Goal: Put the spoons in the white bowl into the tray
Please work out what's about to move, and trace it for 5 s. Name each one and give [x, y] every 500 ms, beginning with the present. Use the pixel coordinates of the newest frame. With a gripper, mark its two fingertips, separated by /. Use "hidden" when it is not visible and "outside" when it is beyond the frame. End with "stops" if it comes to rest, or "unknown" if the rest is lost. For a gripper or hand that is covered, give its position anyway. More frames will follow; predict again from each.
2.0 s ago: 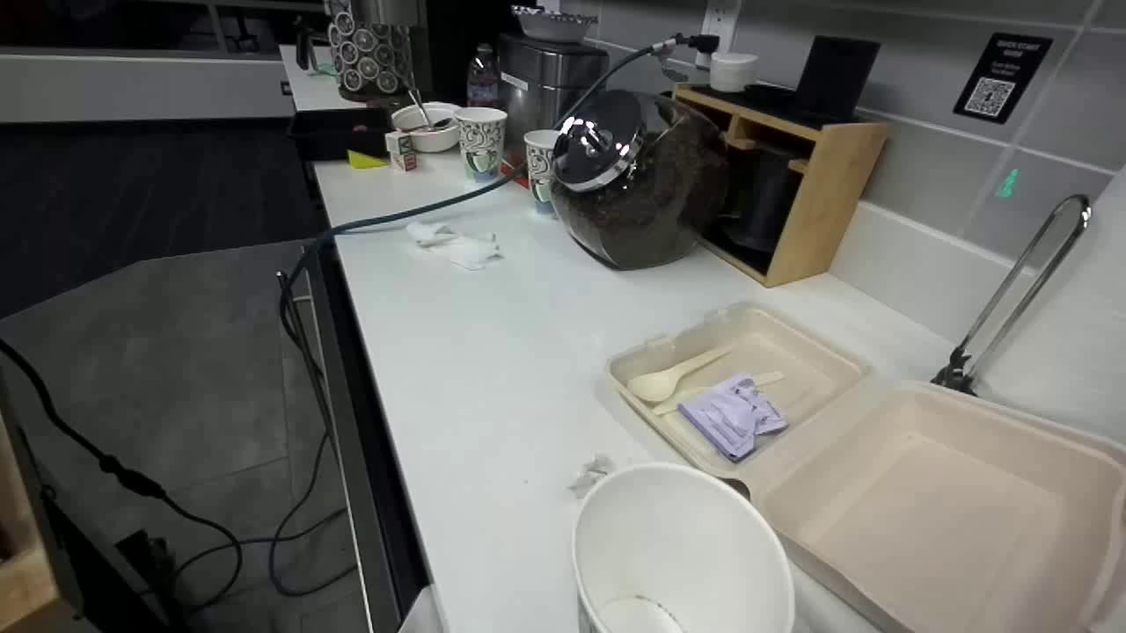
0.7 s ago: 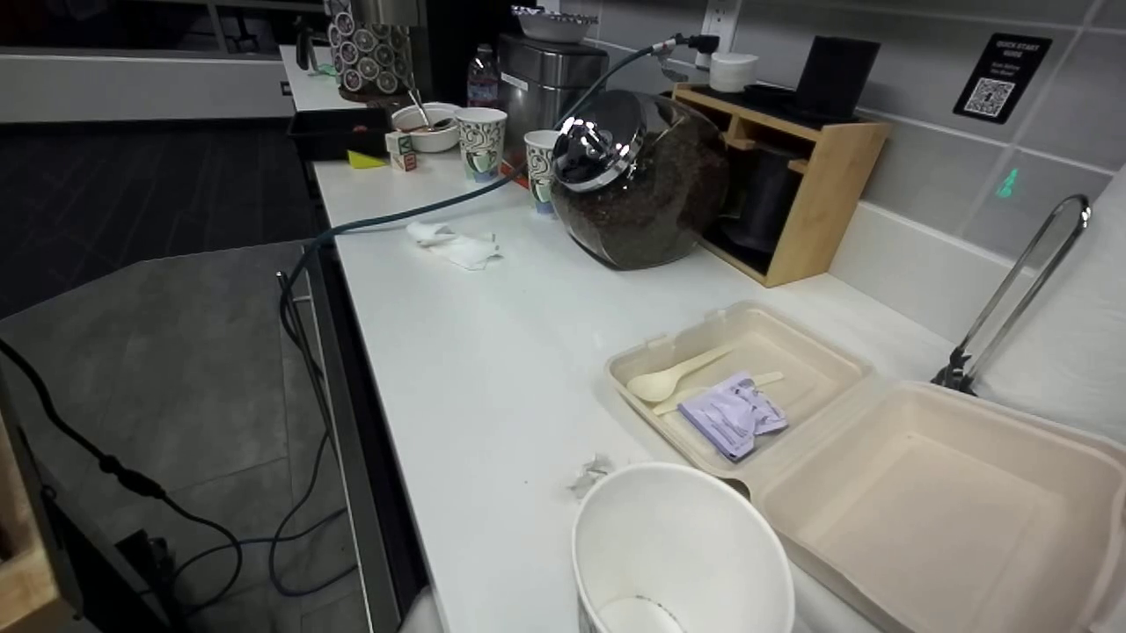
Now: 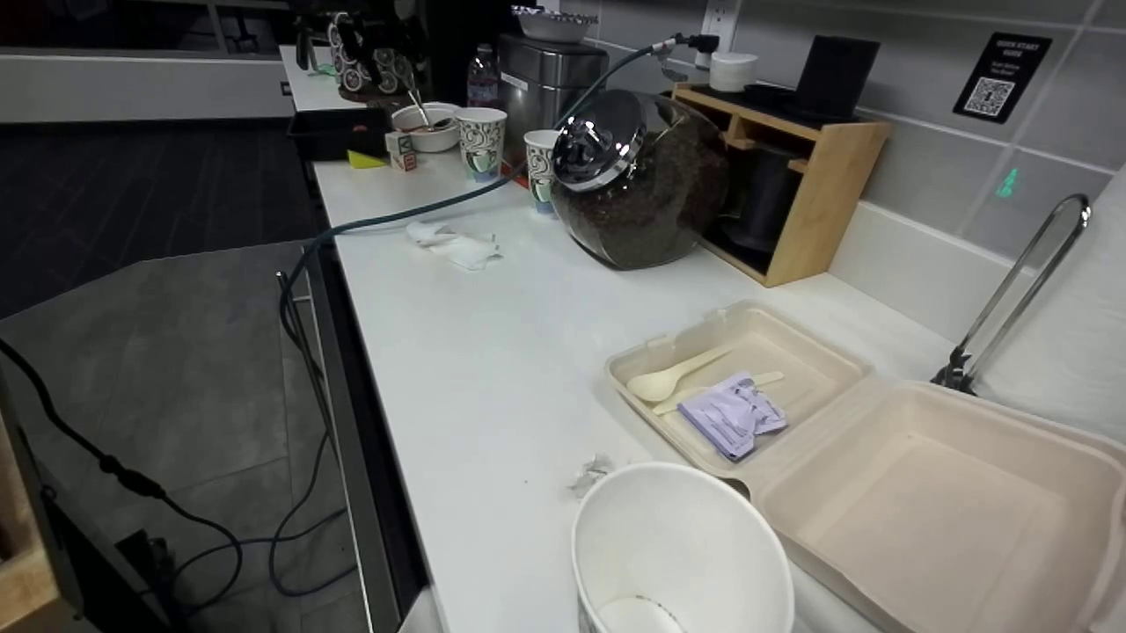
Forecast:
small dark spoon: [428, 125] [428, 125] [428, 125] [428, 125] [428, 116] [372, 77] [334, 92] [338, 112] hidden hidden hidden
gripper: [422, 81]/[380, 82] [431, 109]/[393, 107] [447, 117]/[416, 116] [440, 132]/[426, 131] [431, 126]/[428, 125] [377, 78]/[373, 78] [327, 89]/[322, 88] [344, 120]/[340, 119] [365, 102]/[341, 101] [334, 25]/[273, 15] [389, 44]/[337, 49]

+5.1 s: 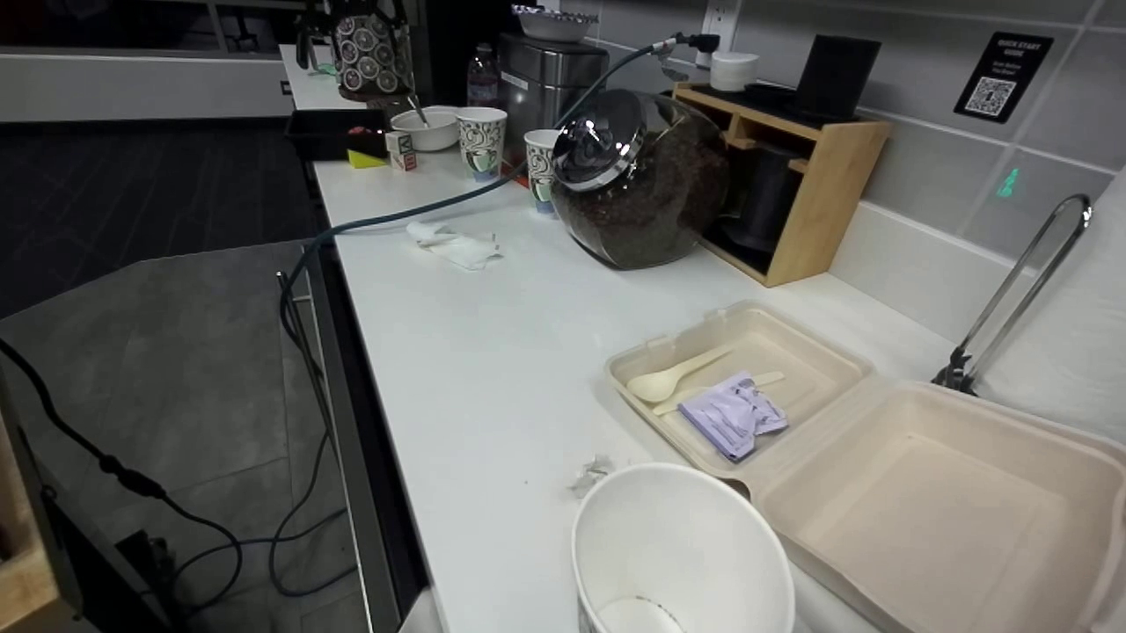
large silver spoon: [420, 113] [420, 113] [420, 113] [420, 114] [422, 110] [427, 90] [428, 73] [428, 73] [397, 83] [346, 104] [327, 112]
gripper: [394, 52]/[343, 59] [403, 61]/[356, 70] [433, 105]/[400, 118] [431, 110]/[410, 120] [425, 124]/[422, 126] [419, 85]/[416, 87] [408, 70]/[404, 70] [424, 40]/[420, 40] [386, 38]/[381, 38] [344, 94]/[339, 93] [328, 105]/[323, 105]

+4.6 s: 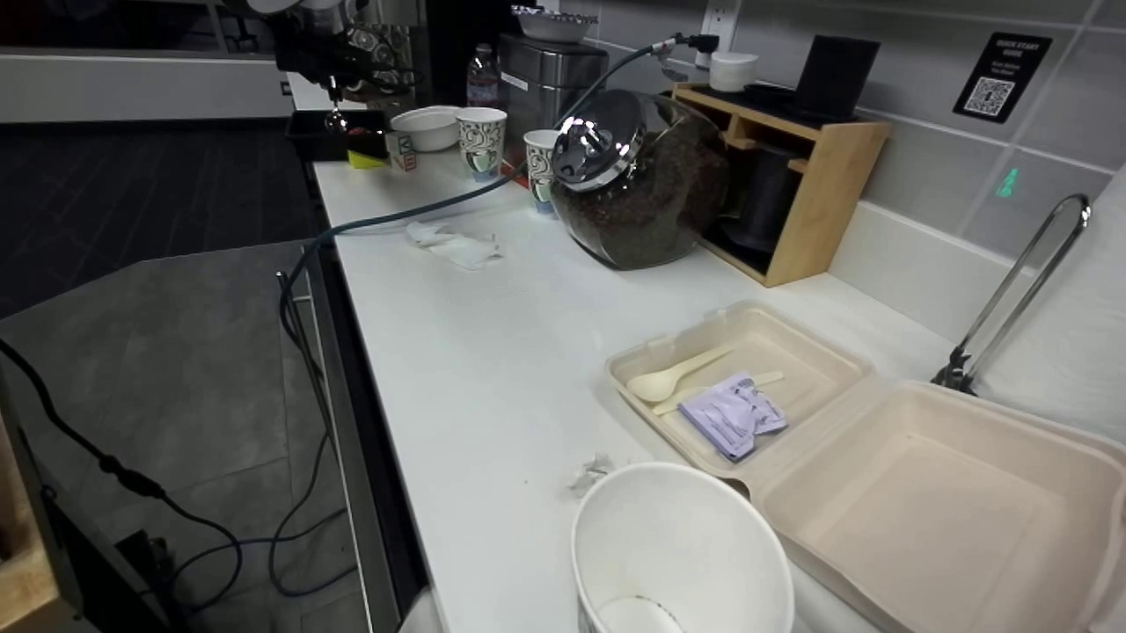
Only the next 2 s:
gripper: [339, 98]/[335, 97] [326, 106]/[321, 106] [325, 101]/[321, 101] [336, 113]/[331, 113] [366, 85]/[333, 87]

